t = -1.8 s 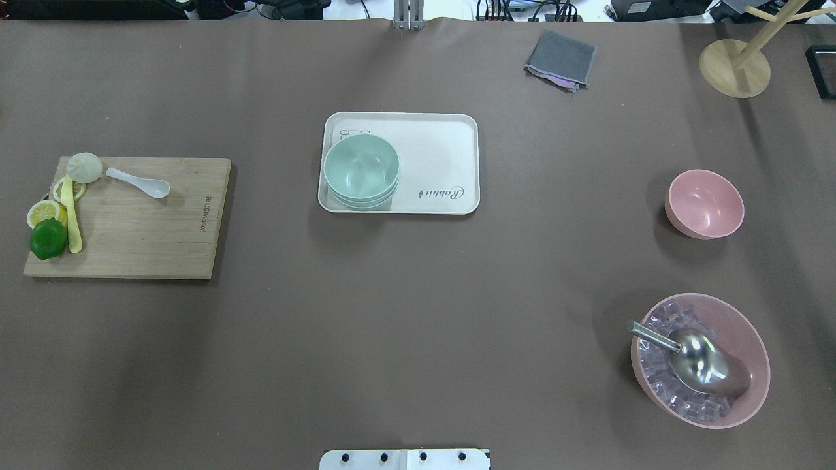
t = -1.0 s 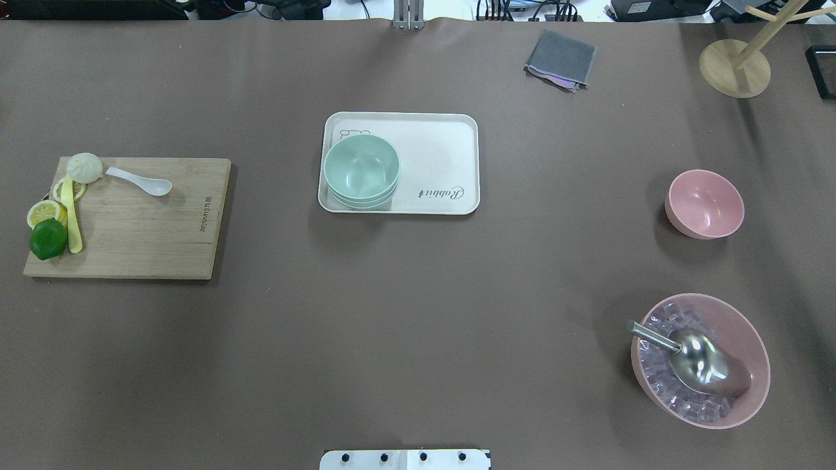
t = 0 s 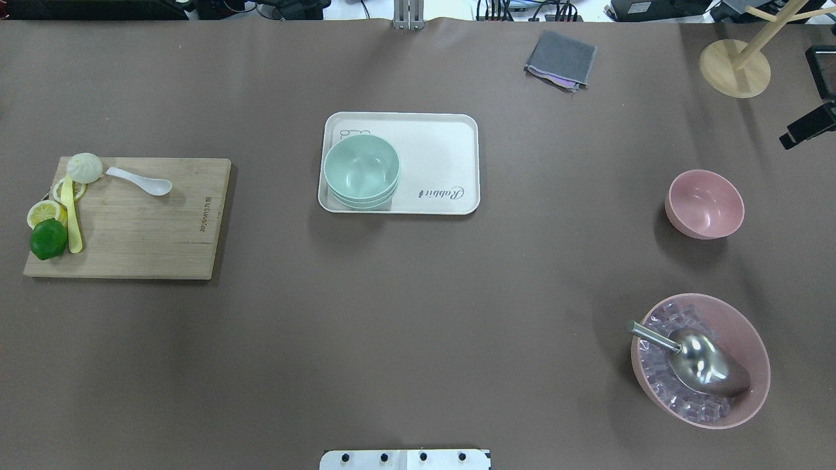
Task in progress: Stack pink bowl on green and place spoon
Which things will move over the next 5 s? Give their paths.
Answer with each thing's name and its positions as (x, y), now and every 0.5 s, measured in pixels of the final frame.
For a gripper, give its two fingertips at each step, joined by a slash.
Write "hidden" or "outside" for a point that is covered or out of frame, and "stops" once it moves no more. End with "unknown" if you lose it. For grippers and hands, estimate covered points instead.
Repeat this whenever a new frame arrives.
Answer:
small pink bowl: (704, 204) (704, 204) (704, 204) (704, 204) (705, 210) (699, 200) (606, 152) (484, 134) (401, 142) (358, 157) (357, 165)
robot's left gripper: outside outside outside outside outside outside outside outside outside stops
robot's right gripper: (786, 143)/(835, 124) (774, 160)/(821, 143) (740, 180)/(783, 169) (719, 205)/(755, 201) (729, 208)/(734, 208) (725, 196)/(727, 196) (657, 155)/(659, 155) (513, 147)/(515, 148) (416, 148)/(418, 149) (393, 177)/(394, 178) (393, 182)/(395, 183)

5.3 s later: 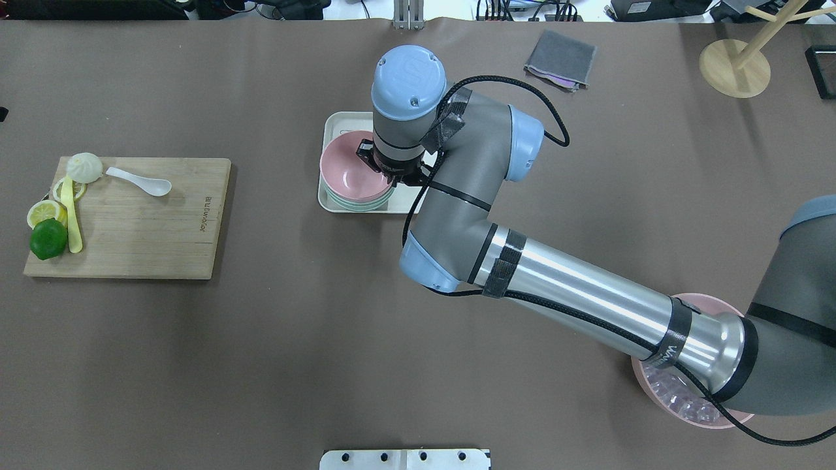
robot's left gripper: outside/(2, 113) outside/(7, 111) (22, 103)/(59, 126) (58, 128)/(87, 159) (64, 140)/(104, 148) (92, 162)/(131, 142) (110, 175)/(144, 145) (102, 186)/(136, 157) (113, 185)/(139, 163) (119, 184)/(138, 167) (131, 176)/(136, 171)
robot's right gripper: (393, 180)/(395, 181) (391, 157)/(413, 166) (464, 137)/(512, 145) (549, 122)/(597, 123) (598, 105)/(647, 106) (640, 105)/(688, 106) (735, 104)/(784, 101) outside outside outside outside

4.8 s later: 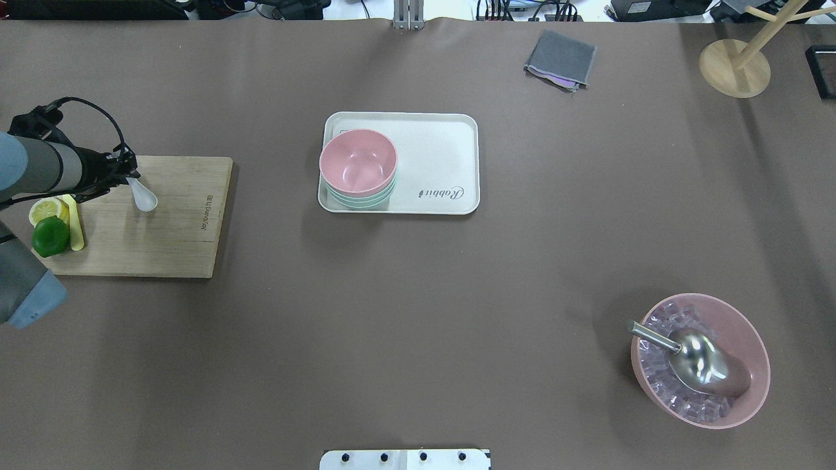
white soup spoon: (140, 192) (171, 164) (210, 133) (295, 121) (351, 140) (354, 148) (357, 156) stops
robot's left gripper: (126, 179)/(138, 170) (139, 166)/(145, 161) (202, 114)/(209, 109) (269, 87)/(276, 82) (333, 122)/(340, 117) (346, 138)/(352, 133) (337, 143)/(356, 130) (295, 150)/(344, 135) (186, 128)/(241, 135) (44, 122)/(95, 144) outside

